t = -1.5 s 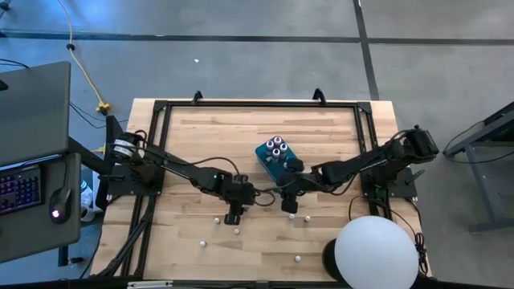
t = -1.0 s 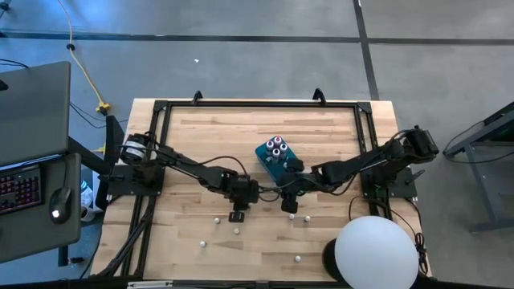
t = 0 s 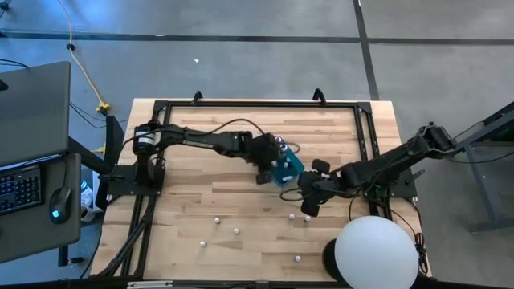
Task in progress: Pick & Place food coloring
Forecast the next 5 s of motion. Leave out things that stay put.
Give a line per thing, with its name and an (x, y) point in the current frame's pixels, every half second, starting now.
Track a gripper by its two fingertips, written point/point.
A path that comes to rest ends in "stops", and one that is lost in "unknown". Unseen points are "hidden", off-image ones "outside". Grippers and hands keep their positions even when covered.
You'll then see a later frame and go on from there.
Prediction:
small white-capped bottle: (292, 217) (292, 217) (292, 217) (292, 217) (292, 216) (291, 214) (288, 200) (284, 173) hidden hidden hidden
robot's left gripper: (274, 164)/(274, 168) (273, 164)/(274, 169) (274, 165)/(274, 172) (264, 168)/(263, 176) (241, 160)/(240, 169) (238, 172)/(238, 180) (245, 175)/(244, 183) (247, 175)/(247, 183) (247, 175)/(247, 183) (244, 191)/(241, 199) (242, 222)/(238, 230)
robot's right gripper: (298, 191)/(301, 183) (298, 191)/(300, 183) (297, 191)/(299, 182) (296, 209)/(297, 201) (291, 221)/(289, 213) (291, 217)/(289, 210) (286, 212)/(285, 209) (289, 166)/(290, 163) stops

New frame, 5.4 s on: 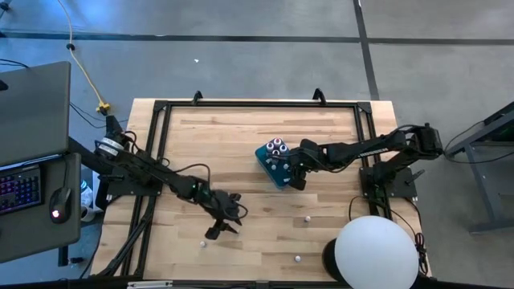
small white-capped bottle: (236, 232) (241, 229) (246, 226) (258, 211) (281, 178) (287, 172) (290, 172) stops
robot's left gripper: (241, 226)/(237, 233) (240, 229)/(236, 236) (241, 228)/(239, 232) (268, 206)/(266, 210) (284, 174)/(284, 178) (285, 169)/(285, 176) (273, 164)/(273, 173) (240, 175)/(239, 184) (220, 205)/(220, 214) (220, 215)/(220, 224) (221, 217)/(220, 223)
robot's right gripper: (288, 169)/(290, 162) (288, 169)/(290, 162) (288, 170)/(290, 163) (292, 167)/(294, 159) (304, 172)/(306, 165) stops

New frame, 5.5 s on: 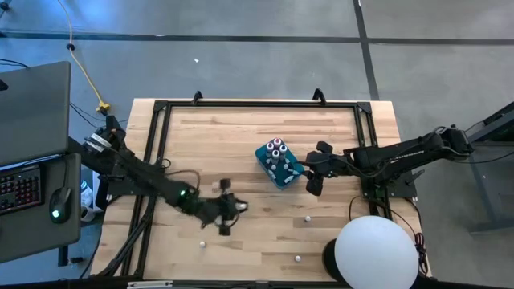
small white-capped bottle: (240, 206) hidden (253, 193) stops
small white-capped bottle: (307, 219) (307, 219) (307, 219) (307, 219) (307, 219) (307, 219) (305, 215) (298, 192) (291, 169) (286, 176) (286, 176)
robot's left gripper: (247, 203)/(247, 208) (278, 175)/(278, 181) (285, 167)/(286, 172) (270, 172)/(270, 177) (261, 184)/(261, 191) (256, 175)/(258, 182) (254, 175)/(255, 182) (254, 175)/(255, 182) (253, 175)/(254, 182) (231, 165)/(233, 171) (232, 183)/(232, 189)
robot's right gripper: (299, 172)/(301, 165) (299, 172)/(301, 165) (299, 172)/(301, 165) (305, 203)/(302, 195) (313, 218)/(309, 210) (305, 225)/(301, 218) (300, 219)/(299, 216) (288, 164)/(289, 161) (286, 171)/(286, 165) (284, 198)/(281, 190) (303, 252)/(295, 246)

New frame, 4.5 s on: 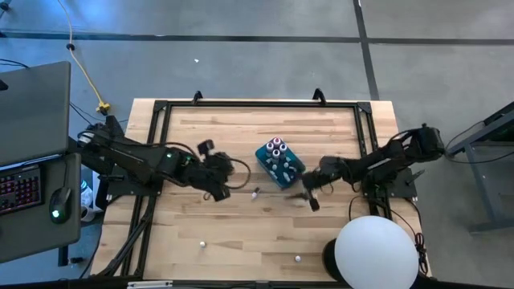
small white-capped bottle: (297, 258) (297, 258) (297, 258) (298, 259) (296, 253) (285, 229) (280, 176) (284, 163) stops
robot's left gripper: (231, 165)/(233, 171) (232, 183)/(232, 189) (231, 181)/(231, 186) (232, 181)/(232, 187) (233, 180)/(233, 186) (233, 180)/(234, 185) (237, 180)/(238, 185) (238, 180)/(239, 185) (246, 177)/(247, 182) (261, 181)/(263, 186) (257, 187)/(261, 191)
robot's right gripper: (284, 198)/(281, 190) (303, 252)/(295, 246) (298, 263)/(290, 260) (301, 264)/(293, 260) (302, 264)/(299, 263) (282, 234)/(279, 232) (278, 178)/(276, 175) (285, 168)/(284, 164) (284, 169)/(284, 161) (290, 176)/(289, 168) (294, 179)/(293, 171)

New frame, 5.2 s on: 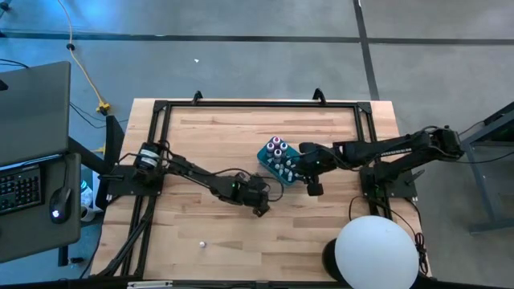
robot's left gripper: (257, 190)/(260, 194) (274, 184)/(276, 187) (292, 159)/(294, 163) (287, 169)/(291, 177) (244, 175)/(247, 185) (209, 200)/(213, 210) (207, 234)/(210, 244) (207, 238)/(210, 248) (201, 236)/(204, 245) (199, 240)/(202, 249) (198, 239)/(201, 248)
robot's right gripper: (294, 179)/(293, 171) (298, 169)/(298, 161) (311, 163)/(311, 155) stops

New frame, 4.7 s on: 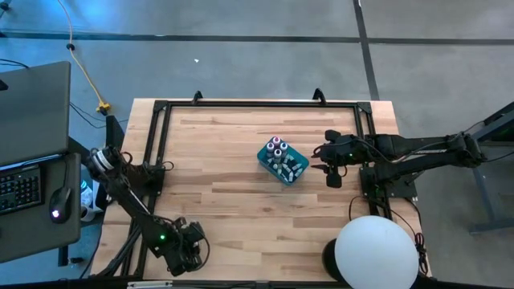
small white-capped bottle: hidden hidden hidden (268, 184) (274, 162) (279, 159) hidden (284, 166) stops
robot's left gripper: (196, 241)/(199, 250) (199, 239)/(202, 247) (206, 236)/(207, 238) (257, 195)/(259, 199) (279, 159)/(280, 163) (281, 158)/(283, 162) (285, 159)/(288, 167) (260, 154)/(263, 164) (205, 133)/(211, 144) (200, 155)/(203, 164) (201, 161)/(204, 170)
robot's right gripper: (311, 166)/(311, 158) (311, 166)/(311, 158) (311, 166)/(311, 158) (308, 164)/(309, 156) (309, 165)/(309, 156) (309, 165)/(309, 156) (310, 165)/(310, 157) (323, 164)/(323, 156) (341, 158)/(341, 150) stops

